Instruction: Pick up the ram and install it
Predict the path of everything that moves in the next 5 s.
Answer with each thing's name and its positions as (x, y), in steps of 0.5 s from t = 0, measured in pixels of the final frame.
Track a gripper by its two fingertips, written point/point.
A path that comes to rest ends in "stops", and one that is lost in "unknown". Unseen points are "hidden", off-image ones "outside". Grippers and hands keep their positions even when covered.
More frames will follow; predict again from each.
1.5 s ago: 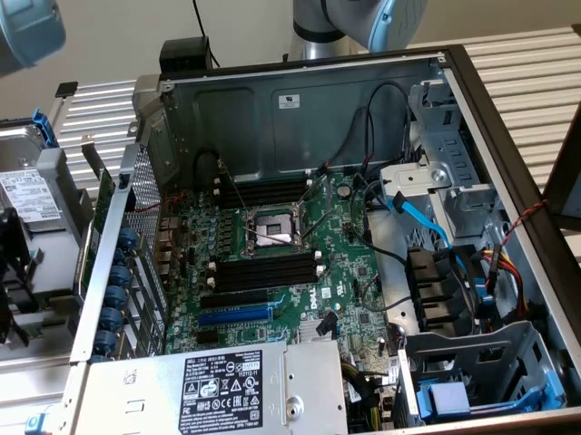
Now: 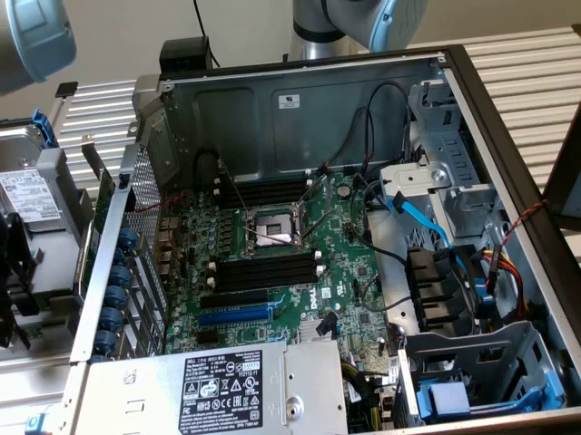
green RAM stick: (11, 332) (11, 332) (11, 332) (11, 332) (11, 332) (11, 332) (11, 332) (11, 327) (11, 318) (10, 306) (8, 290)
black robot gripper: (26, 346)/(33, 314) (27, 344)/(33, 316) (28, 341)/(33, 318) (29, 339)/(33, 320) (30, 336)/(33, 322) (30, 333)/(32, 323) (31, 330)/(32, 324) (27, 326)/(28, 320) (20, 318)/(21, 312) (14, 306)/(15, 300) outside

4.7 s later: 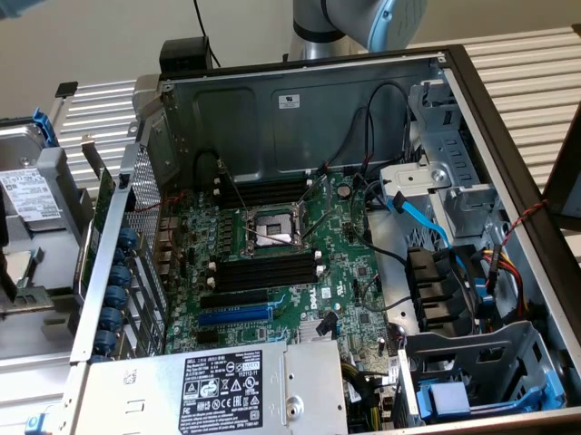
green RAM stick: (9, 301) (8, 284) (6, 266) (5, 249) (4, 233) (4, 219) (5, 210) (5, 208) (6, 203) (9, 192) (12, 177)
black robot gripper: (11, 301)/(12, 295) outside outside outside outside outside outside outside outside (2, 192)/(4, 186) (10, 179)/(12, 173)

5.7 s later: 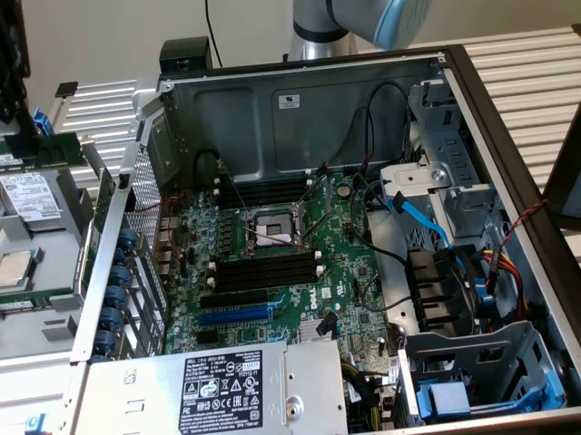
green RAM stick: (16, 153) (33, 141) (51, 130) (72, 122) (93, 116) (112, 111) (131, 108) (150, 106) (163, 100) (177, 94) (192, 88)
black robot gripper: (24, 157)/(25, 150) (42, 143)/(44, 137) (63, 131)/(64, 125) (85, 123)/(87, 117) (107, 117)/(109, 111) (127, 112)/(128, 106) (147, 109)/(148, 103) (167, 107)/(168, 101) (180, 101)/(181, 94) (194, 95)/(195, 88) (210, 89)/(211, 83)

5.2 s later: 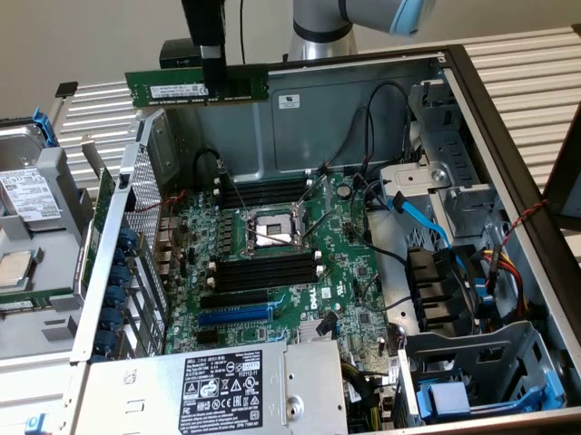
green RAM stick: (198, 85) (216, 85) (229, 89) (239, 94) (247, 99) (249, 104) (250, 108) (251, 114) (252, 123) (252, 132) (251, 138)
black robot gripper: (216, 87)/(217, 81) (233, 86)/(234, 80) (247, 90)/(248, 84) (257, 95)/(258, 89) (265, 100)/(265, 94) (266, 105)/(266, 99) (267, 110)/(267, 104) (267, 116)/(267, 110) (268, 125)/(268, 119) (267, 133)/(267, 127) (267, 139)/(267, 132)

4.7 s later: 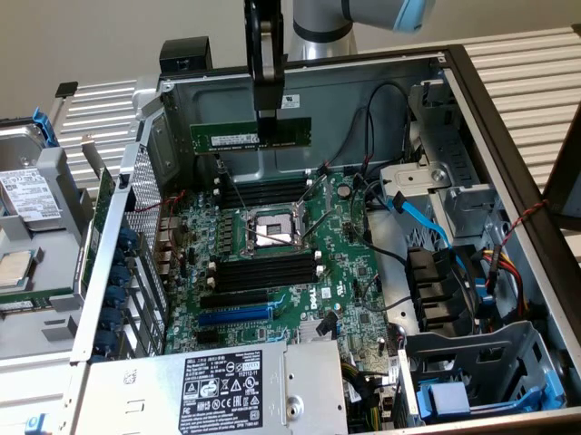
green RAM stick: (251, 136) (251, 139) (251, 143) (252, 148) (253, 155) (253, 163) (254, 171) (255, 179) (256, 187) (257, 192) (258, 198)
black robot gripper: (267, 137)/(267, 130) (267, 140)/(267, 133) (267, 144)/(267, 137) (268, 149)/(268, 143) (268, 156)/(268, 149) (269, 164)/(269, 158) (269, 172)/(269, 166) (270, 180)/(270, 174) (271, 188)/(271, 181) (272, 193)/(272, 187) (273, 199)/(273, 193)

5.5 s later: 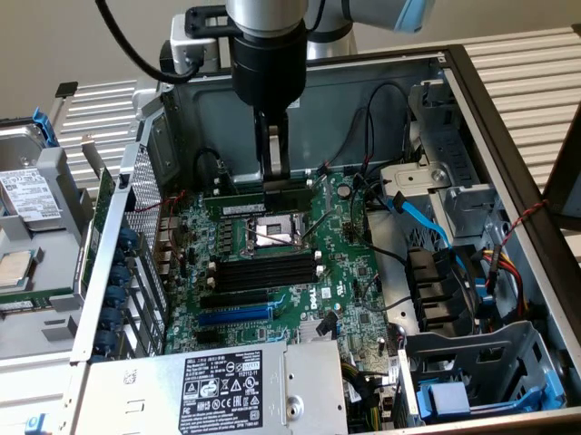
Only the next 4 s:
green RAM stick: (259, 205) (260, 211) (260, 216) (261, 218) (263, 220) (264, 224) (266, 228) (266, 232) (265, 235)
black robot gripper: (274, 206)/(274, 200) (275, 212)/(275, 207) (276, 217)/(276, 211) (276, 219)/(276, 214) (277, 221)/(277, 216) (278, 225)/(278, 220) (279, 229)/(279, 224) (280, 233)/(280, 228) (280, 236)/(280, 231)

